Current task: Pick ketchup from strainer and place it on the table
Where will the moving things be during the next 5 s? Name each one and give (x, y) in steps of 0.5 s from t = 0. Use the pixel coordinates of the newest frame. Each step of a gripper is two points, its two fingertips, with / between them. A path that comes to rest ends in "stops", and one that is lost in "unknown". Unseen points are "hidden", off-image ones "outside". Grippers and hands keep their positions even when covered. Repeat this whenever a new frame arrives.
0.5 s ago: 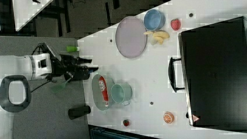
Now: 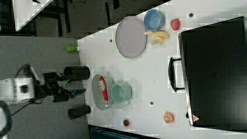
red ketchup bottle: (103, 90) (103, 90) (103, 90) (103, 90) (103, 90) (103, 90) (101, 88) (91, 82) (81, 76) (79, 69) (112, 57)
black robot gripper: (86, 90)/(78, 77) (85, 91)/(79, 83) (85, 93)/(80, 89) (85, 94)/(82, 94) (93, 93)/(90, 93) (101, 92)/(98, 91) (105, 90)/(101, 89) (96, 84)/(92, 83) (86, 78)/(83, 77) (86, 72)/(82, 71) (119, 62)/(115, 61)

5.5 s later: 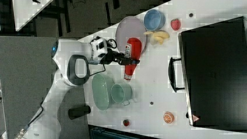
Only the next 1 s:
red ketchup bottle: (132, 57) (139, 67) (146, 76)
black robot gripper: (139, 62)/(134, 61) (145, 72)/(140, 71) (150, 81)/(146, 80)

